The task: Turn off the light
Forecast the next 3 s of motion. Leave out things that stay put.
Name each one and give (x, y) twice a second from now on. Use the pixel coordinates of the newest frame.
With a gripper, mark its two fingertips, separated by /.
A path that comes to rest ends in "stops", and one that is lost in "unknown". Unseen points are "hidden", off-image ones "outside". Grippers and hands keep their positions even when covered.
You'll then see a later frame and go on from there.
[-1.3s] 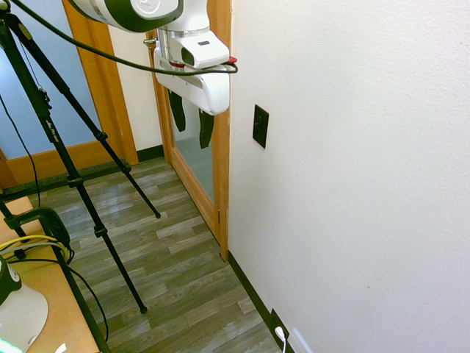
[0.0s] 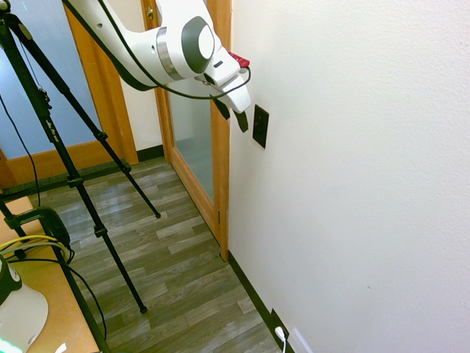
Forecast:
gripper: (245, 128)/(229, 117) (259, 125)/(243, 114) (261, 126)/(246, 116) (262, 125)/(251, 117) (259, 122)/(255, 119) (257, 124)/(257, 124) (256, 126)/(256, 126)

